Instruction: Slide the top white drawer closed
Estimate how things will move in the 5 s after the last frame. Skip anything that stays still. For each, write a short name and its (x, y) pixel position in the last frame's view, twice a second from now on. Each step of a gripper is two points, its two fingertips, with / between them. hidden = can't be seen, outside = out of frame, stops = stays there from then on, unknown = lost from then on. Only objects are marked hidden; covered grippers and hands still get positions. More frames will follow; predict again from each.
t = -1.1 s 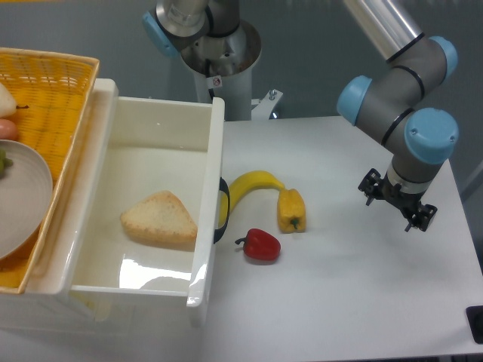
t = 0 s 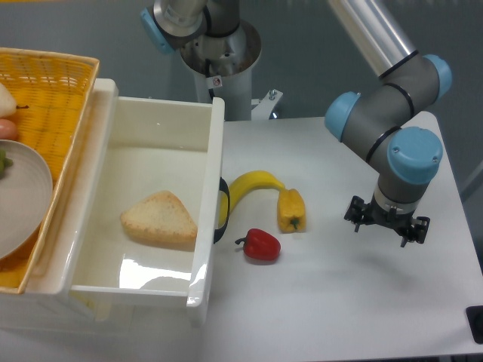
white drawer with black handle: (149, 205) (149, 205) (149, 205) (149, 205) (149, 205) (149, 205) (149, 205) (149, 205) (148, 205) (141, 204) (131, 204)
triangular bread slice: (159, 221) (159, 221) (159, 221) (159, 221) (159, 221) (159, 221) (159, 221) (159, 221) (158, 221) (152, 220) (141, 219)
gripper: (401, 244)/(360, 230) (386, 242)/(343, 240) (345, 232)/(311, 230) (305, 226)/(291, 225) (280, 228)/(274, 228) (270, 230)/(265, 229) (255, 226)/(255, 226) (245, 217)/(245, 217) (232, 211)/(232, 211) (223, 209)/(223, 209) (213, 209)/(213, 209)

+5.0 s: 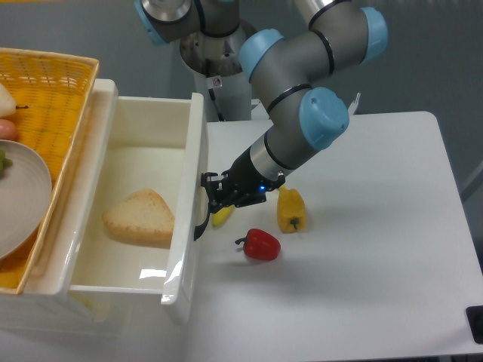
white drawer with black handle: (131, 204) (114, 203) (99, 203) (82, 202) (68, 201) (58, 201) (52, 201) (49, 202) stops
triangular bread slice: (141, 219) (125, 219) (110, 219) (92, 218) hidden hidden hidden hidden hidden hidden hidden
gripper: (213, 209)/(213, 209) (198, 206)/(198, 206) (182, 206)/(182, 206) (165, 206)/(165, 206) (153, 205)/(153, 205) (142, 210)/(142, 210) (132, 208)/(132, 208) (138, 214)/(133, 213) (207, 220)/(199, 219) (316, 225)/(303, 224) (373, 217)/(353, 213)

